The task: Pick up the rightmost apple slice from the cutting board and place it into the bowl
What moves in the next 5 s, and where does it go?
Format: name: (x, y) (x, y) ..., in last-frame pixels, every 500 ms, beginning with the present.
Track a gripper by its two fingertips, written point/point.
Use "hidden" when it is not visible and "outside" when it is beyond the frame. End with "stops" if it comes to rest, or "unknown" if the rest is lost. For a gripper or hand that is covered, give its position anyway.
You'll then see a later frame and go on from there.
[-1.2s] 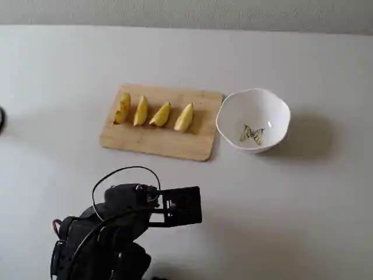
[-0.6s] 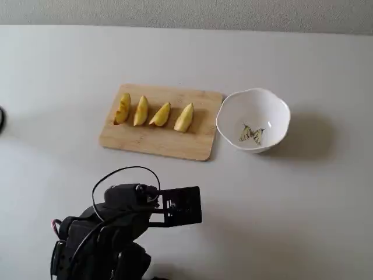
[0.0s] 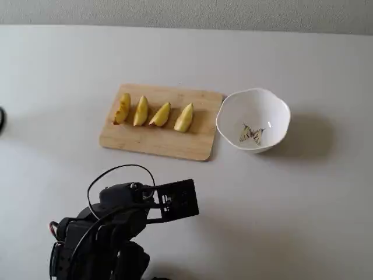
yellow apple slice: (184, 118) (184, 118) (184, 118) (184, 118) (184, 118) (184, 118) (185, 118) (187, 120) (187, 113) (194, 104) (226, 103)
black robot gripper: (132, 231)/(128, 230) (142, 225)/(138, 223) (154, 188)/(150, 185) (178, 135)/(169, 131) (197, 120)/(178, 114) (194, 122)/(175, 115) (193, 125)/(176, 117) (192, 125)/(181, 117) (192, 116)/(181, 109) (199, 106)/(188, 100) (231, 103)/(220, 96)

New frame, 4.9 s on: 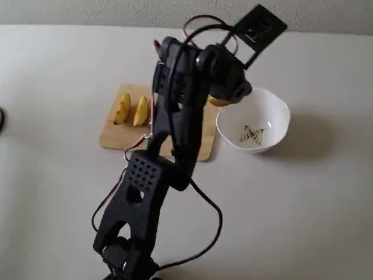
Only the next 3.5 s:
yellow apple slice: (221, 97) (246, 127) (244, 131) stops
black robot gripper: (226, 100)/(216, 93) (254, 116)/(237, 107) (249, 113)/(233, 103) (208, 151)/(197, 143) (168, 189)/(160, 184) (128, 226)/(124, 225) (135, 233)/(131, 232) (135, 233)/(131, 232)

